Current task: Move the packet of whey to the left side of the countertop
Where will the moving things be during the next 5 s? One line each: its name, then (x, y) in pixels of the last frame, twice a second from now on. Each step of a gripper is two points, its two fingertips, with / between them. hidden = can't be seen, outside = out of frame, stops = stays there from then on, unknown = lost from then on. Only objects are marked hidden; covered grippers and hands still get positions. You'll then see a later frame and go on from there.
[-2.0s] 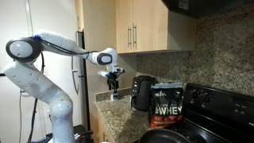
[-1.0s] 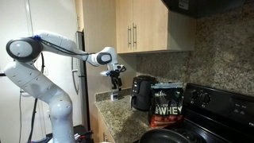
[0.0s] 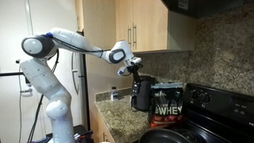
black and red whey packet: (167, 106) (167, 106) (167, 106) (167, 106) (167, 106) (167, 106) (166, 106) (157, 108) (141, 111) (127, 107) (124, 108)
gripper: (141, 86)/(140, 82) (145, 84)/(145, 79) (159, 87)/(159, 81) (160, 89)/(160, 83) (162, 92)/(162, 87) (165, 91)/(165, 89) (165, 91)/(165, 91) (156, 92)/(156, 92) (140, 94)/(140, 93) (126, 92)/(126, 92) (119, 92)/(119, 92)

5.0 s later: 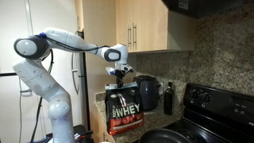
black and red whey packet: (124, 108) (112, 100) (110, 99) (108, 99) (111, 98) (118, 93) (117, 93) (115, 93) (118, 92) (124, 91) (127, 90)
gripper: (119, 92)/(119, 92) (109, 87)/(109, 87) (105, 87)/(105, 87) (105, 82)/(105, 82) (110, 85)/(110, 85) (117, 81)/(117, 81) (115, 82)/(115, 82) (112, 82)/(112, 82) (115, 81)/(115, 81) (124, 79)/(124, 79) (126, 80)/(126, 80)

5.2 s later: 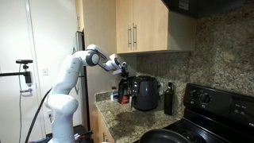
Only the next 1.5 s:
gripper: (128, 79)/(127, 79) (132, 79)/(132, 79) (131, 79)/(130, 79) (128, 72)/(124, 72)

